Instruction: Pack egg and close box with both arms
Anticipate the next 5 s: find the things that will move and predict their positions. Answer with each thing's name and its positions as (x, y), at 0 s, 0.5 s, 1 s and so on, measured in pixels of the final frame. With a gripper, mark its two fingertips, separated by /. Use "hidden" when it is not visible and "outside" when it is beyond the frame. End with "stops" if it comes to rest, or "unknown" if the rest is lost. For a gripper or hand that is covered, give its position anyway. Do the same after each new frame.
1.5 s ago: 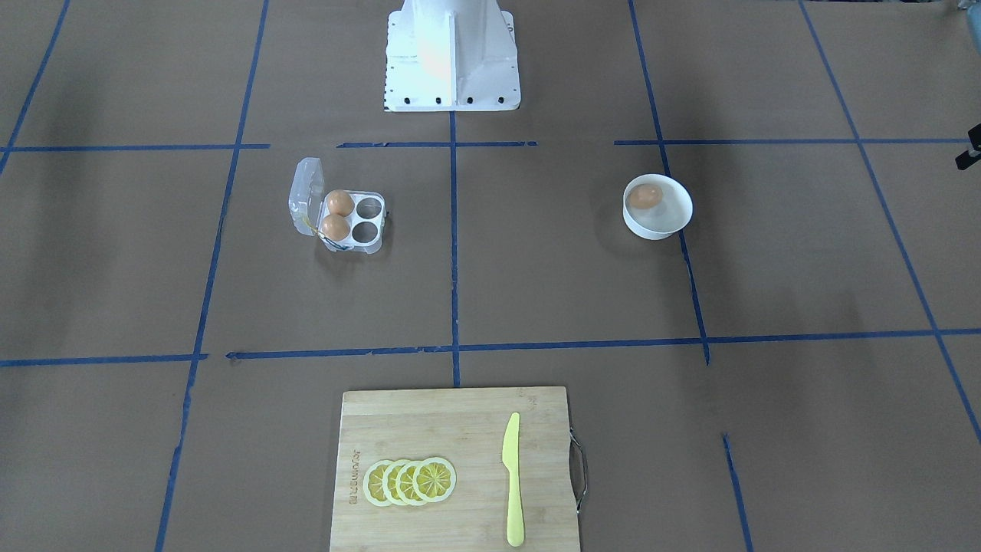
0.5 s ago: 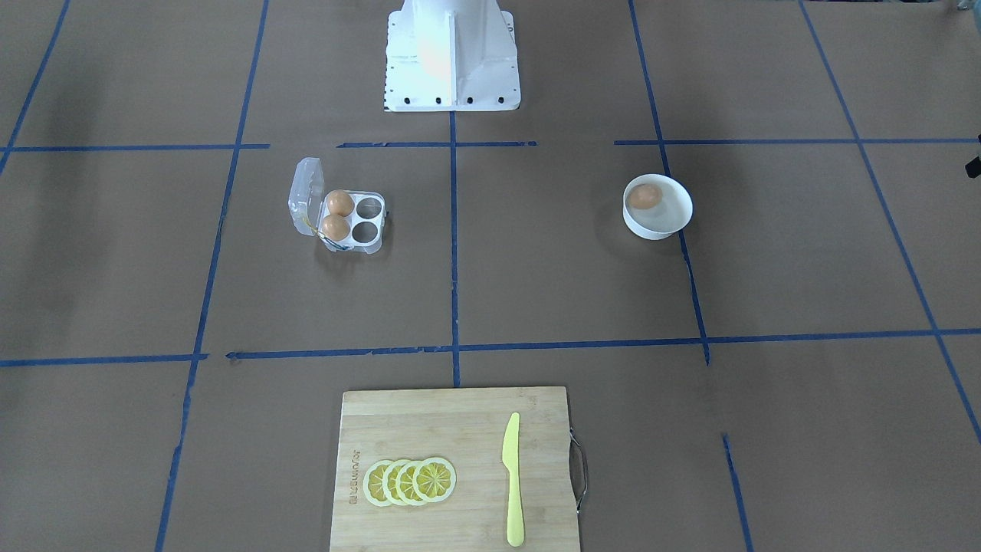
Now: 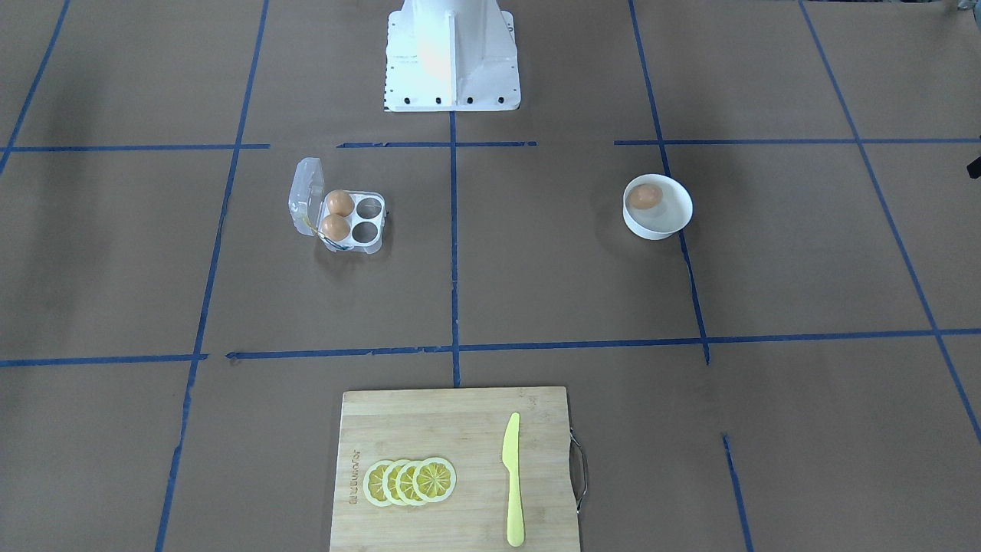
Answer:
robot's left gripper: outside/(973, 174) outside/(966, 178) (920, 221)/(866, 188) (795, 231)/(753, 192) (688, 219)/(659, 176) (666, 207)/(644, 169) (663, 207)/(646, 176) (662, 209)/(645, 180) stops

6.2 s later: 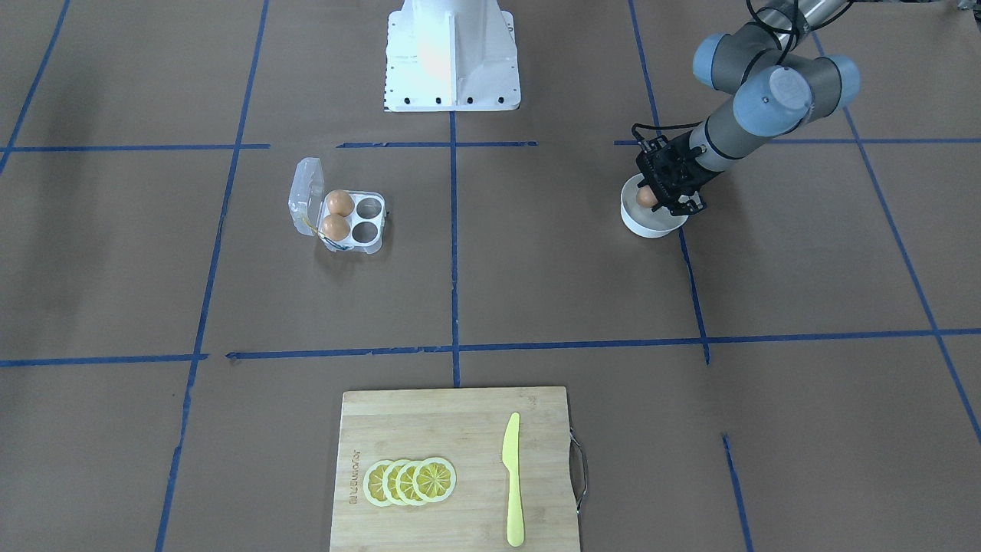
brown egg: (647, 196) (628, 196) (610, 196) (526, 196) (407, 196) (390, 196) (374, 195) (365, 198) stops
robot's left gripper: (655, 208)/(643, 187) (660, 207)/(646, 185) (616, 208)/(598, 188) (504, 207)/(481, 192) (413, 201)/(388, 191) (384, 200)/(358, 194) (378, 198)/(351, 193) (379, 200)/(352, 196) (393, 200)/(342, 194) (395, 200)/(340, 192) (454, 193)/(399, 183)
robot's right gripper: outside outside outside outside outside outside outside outside outside outside (104, 187)/(50, 201)

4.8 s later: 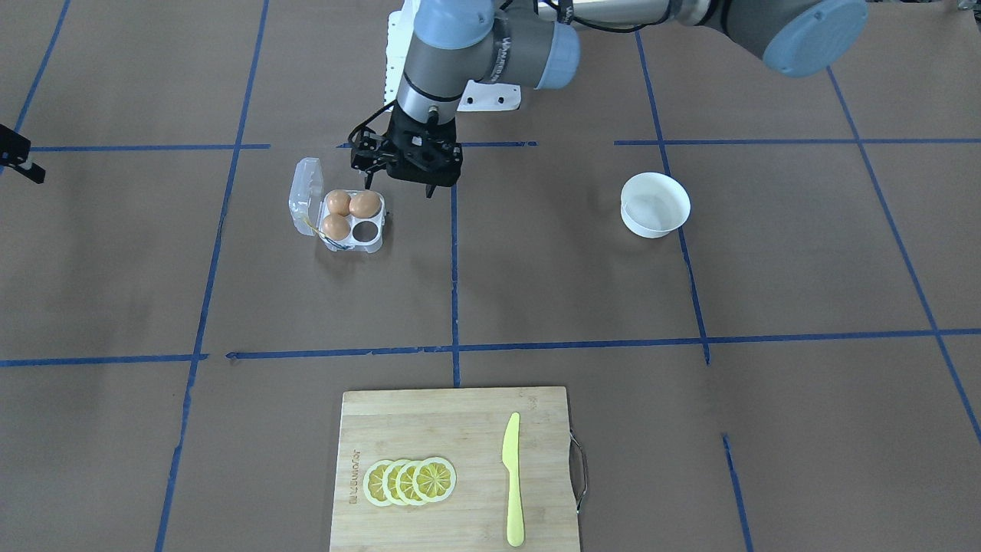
robot's left gripper: (425, 195)/(369, 186) (489, 196)/(433, 184) (519, 196)/(464, 184) (576, 196)/(521, 184) (684, 191)/(627, 178) (829, 172)/(765, 158) outside/(977, 135) outside outside outside outside
robot's right gripper: (46, 179)/outside (212, 200)/(162, 209) (359, 196)/(311, 201) (386, 159)/(333, 164) (266, 158)/(214, 155) (85, 158)/(27, 158) outside outside outside outside outside

